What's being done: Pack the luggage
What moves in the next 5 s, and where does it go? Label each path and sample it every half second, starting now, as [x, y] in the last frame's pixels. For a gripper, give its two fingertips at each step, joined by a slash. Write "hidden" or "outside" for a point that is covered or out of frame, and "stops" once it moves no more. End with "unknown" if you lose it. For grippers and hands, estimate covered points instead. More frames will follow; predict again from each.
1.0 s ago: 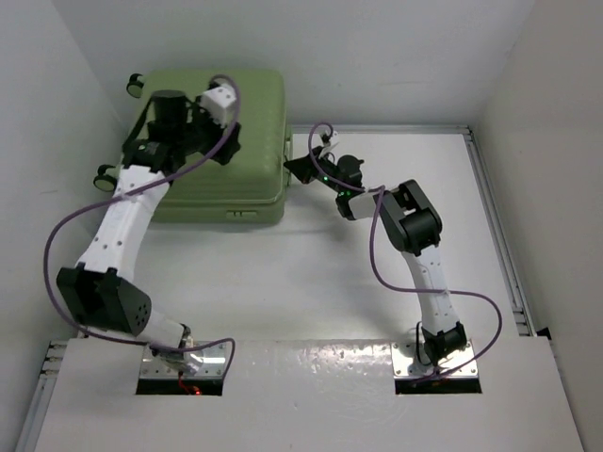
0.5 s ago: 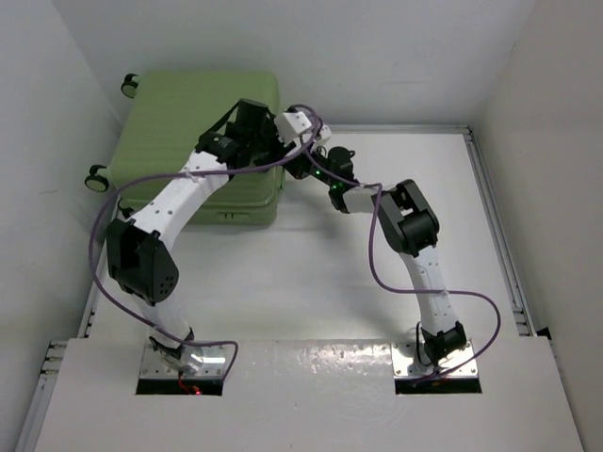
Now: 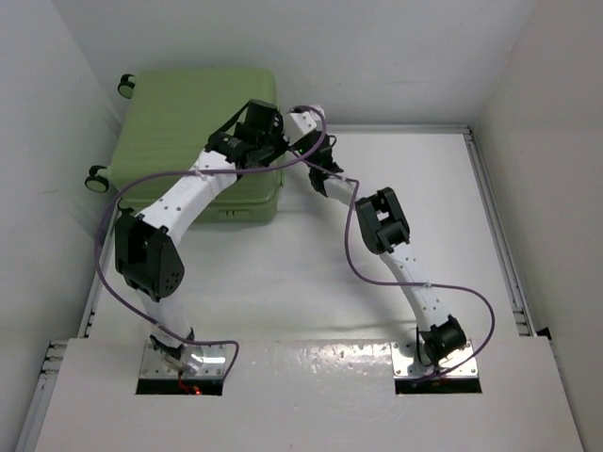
green hard-shell suitcase: [195, 145] [195, 145] [195, 145] [195, 145] [195, 145] [197, 146] [222, 152] [274, 163] [300, 169] stops
robot's left gripper: [264, 142]/[270, 150] [280, 148]/[293, 161] [291, 170]/[305, 179] [275, 153]/[291, 160] [277, 157]/[294, 162] [289, 162]/[290, 162] [314, 189]/[315, 191] [344, 244]/[343, 249] [322, 254]/[322, 258] stops
robot's right gripper: [286, 125]/[286, 125] [319, 144]/[330, 144] [396, 147]/[407, 150] [392, 166]/[402, 168] [390, 167]/[400, 169] [406, 170]/[415, 172] [419, 173]/[426, 175] [403, 204]/[408, 203] [367, 236]/[375, 235] [351, 235]/[363, 231] [350, 234]/[361, 232]

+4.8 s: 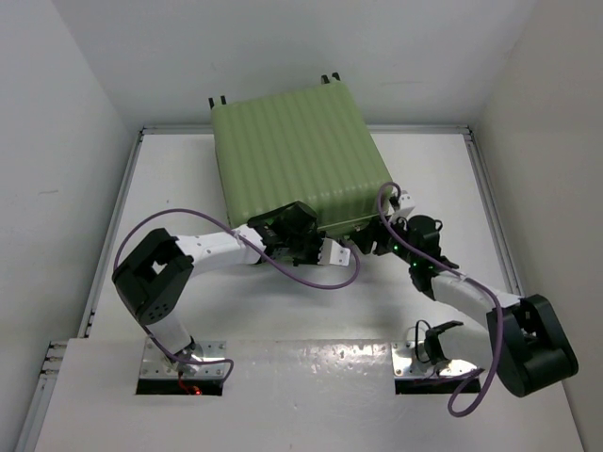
green hard-shell suitcase: [299, 169] [297, 168] [297, 168] [297, 168] [297, 168] [296, 167] [294, 165] [293, 164] [292, 164] [286, 163] [279, 158]
robot's left gripper: [322, 254]/[322, 258] [321, 253]/[321, 257] [320, 253]/[319, 256] [318, 252]/[318, 255] [318, 251]/[317, 255] [317, 251]/[317, 255] [313, 249]/[313, 252] [311, 247]/[311, 251] [310, 247]/[310, 250] [303, 246]/[303, 249] [271, 233]/[271, 234]
robot's right gripper: [352, 234]/[365, 231] [352, 232]/[357, 231] [357, 230]/[357, 230] [367, 231]/[367, 231] [364, 233]/[364, 233] [364, 233]/[364, 233] [354, 231]/[357, 229] [347, 227]/[354, 225] [350, 225]/[350, 225] [367, 222]/[367, 222] [364, 209]/[364, 209]

